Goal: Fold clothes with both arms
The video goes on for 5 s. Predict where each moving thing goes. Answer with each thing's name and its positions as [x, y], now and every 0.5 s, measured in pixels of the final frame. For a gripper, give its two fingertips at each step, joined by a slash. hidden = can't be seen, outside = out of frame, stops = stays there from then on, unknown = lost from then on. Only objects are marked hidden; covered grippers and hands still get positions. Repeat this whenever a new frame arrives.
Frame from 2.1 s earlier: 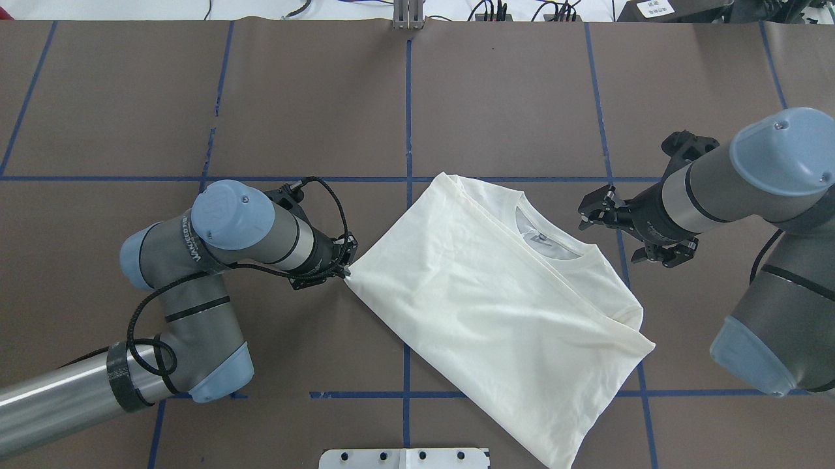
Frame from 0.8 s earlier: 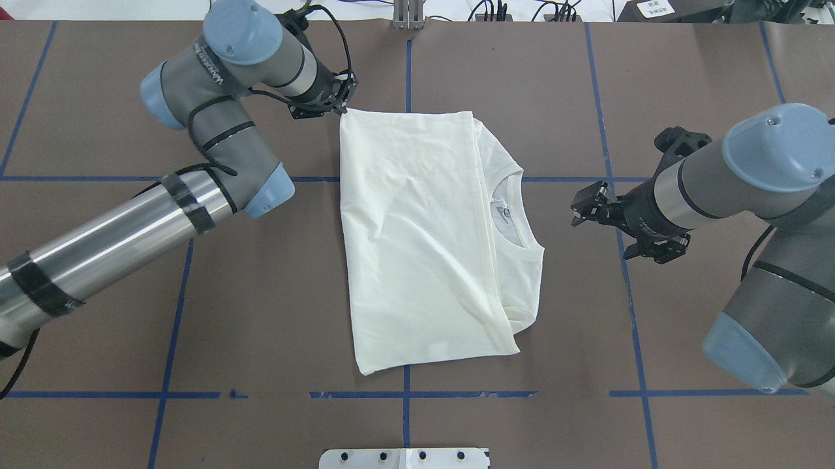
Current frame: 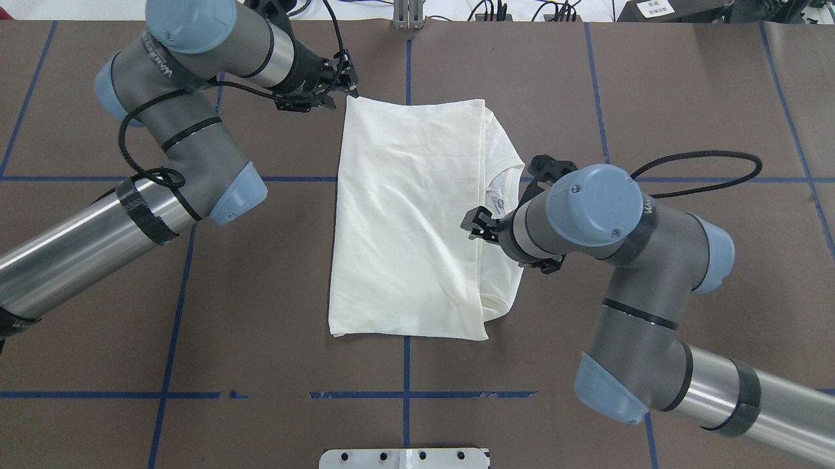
robot's right gripper: [475, 236]/[521, 260] [454, 269]/[499, 291] [457, 292]/[486, 307] [466, 303]/[480, 310] [476, 308]/[479, 309] [487, 289]/[487, 289] [512, 296]/[512, 296] [510, 300]/[520, 305] [504, 293]/[533, 308] [499, 294]/[529, 310] [500, 299]/[528, 314]

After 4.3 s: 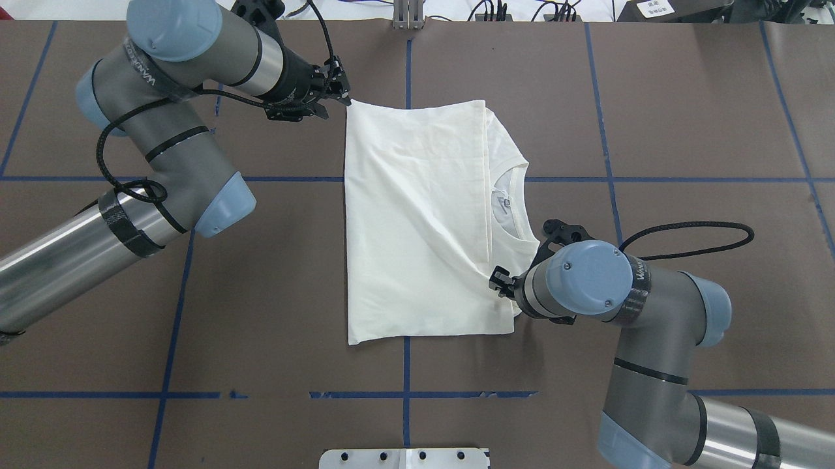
robot's right gripper: [501, 293]/[531, 309] [499, 298]/[528, 313] [507, 303]/[522, 312] [513, 306]/[514, 307] [513, 305]/[514, 306] [513, 306]/[517, 308] [500, 300]/[526, 317] [497, 304]/[526, 323] [499, 308]/[527, 325] [509, 315]/[514, 318] [509, 315]/[509, 315]

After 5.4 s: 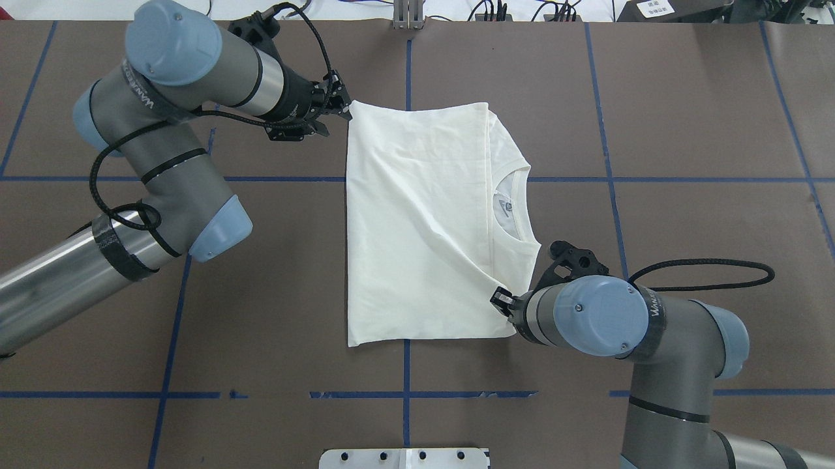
robot's left gripper: [329, 132]/[350, 118] [354, 242]/[375, 225] [352, 315]/[375, 296] [347, 350]/[370, 332] [348, 353]/[367, 339] [359, 349]/[360, 349] [360, 346]/[360, 346] [339, 356]/[340, 355] [353, 295]/[353, 294] [347, 207]/[348, 206] [361, 172]/[361, 172]
robot's right gripper: [514, 317]/[514, 318] [522, 322]/[523, 322] [521, 323]/[522, 323] [520, 323]/[521, 323] [520, 323]/[521, 323] [520, 323]/[520, 323] [517, 322]/[517, 323] [515, 333]/[516, 333] [520, 309]/[521, 310] [503, 219]/[503, 220] [496, 179]/[496, 180]

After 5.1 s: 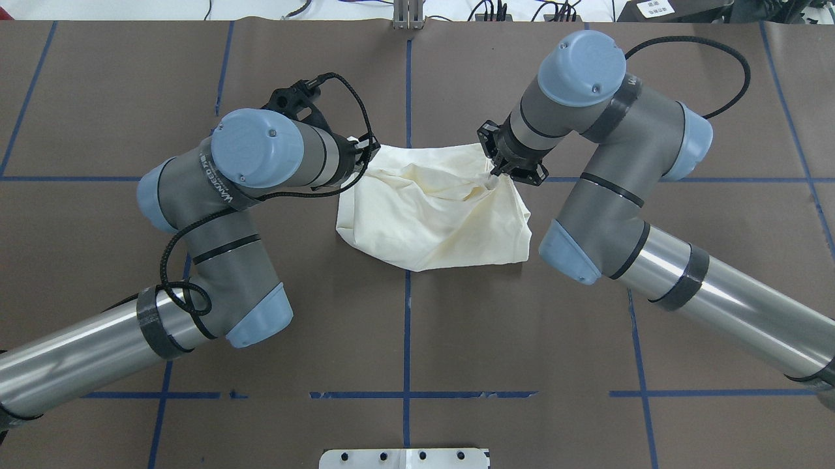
robot's left gripper: [362, 165]/[362, 165] [364, 137]/[365, 136] [370, 129]/[371, 128] [347, 140]/[360, 135] [341, 171]/[341, 171] [352, 188]/[352, 188] [358, 210]/[358, 210] [364, 226]/[364, 226] [368, 258]/[368, 258] [369, 288]/[369, 288] [358, 269]/[359, 269]
robot's right gripper: [496, 173]/[497, 173] [498, 154]/[498, 154] [498, 152]/[499, 152] [494, 150]/[494, 150] stops

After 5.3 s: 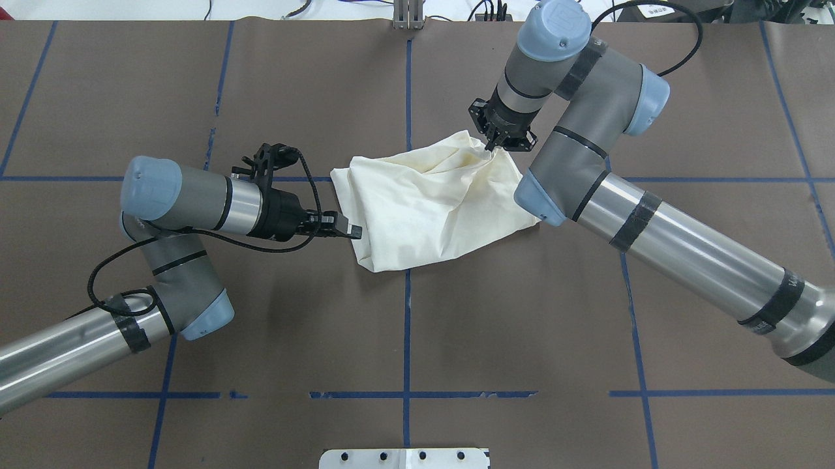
robot's left gripper: [359, 237]/[360, 237] [361, 218]/[375, 215] [362, 208]/[371, 206] [362, 203]/[363, 203] [352, 205]/[352, 205] [344, 213]/[344, 213] [341, 214]/[341, 214] [332, 202]/[338, 200] [337, 184]/[337, 184] [338, 171]/[338, 171] [336, 166]/[336, 166]
robot's right gripper: [490, 149]/[491, 149] [490, 148]/[490, 149] [490, 148]/[490, 148] [490, 148]/[490, 148] [489, 148]/[489, 148] [481, 147]/[482, 147] [481, 148]/[481, 149] [475, 141]/[488, 149] [466, 121]/[481, 131] [444, 176]/[447, 177] [443, 171]/[443, 171]

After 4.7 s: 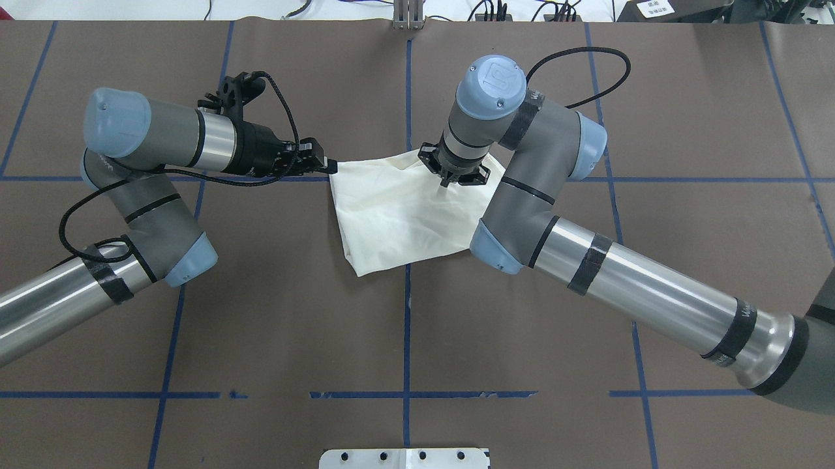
robot's left gripper: [337, 168]/[337, 168] [335, 166]/[335, 166] [328, 161]/[328, 161] [247, 114]/[247, 114] [93, 78]/[94, 79] outside outside outside outside outside outside
robot's right gripper: [445, 182]/[445, 182] [448, 149]/[448, 149] [490, 106]/[490, 106] [578, 86]/[578, 86] [727, 82]/[727, 82] outside outside outside outside outside outside

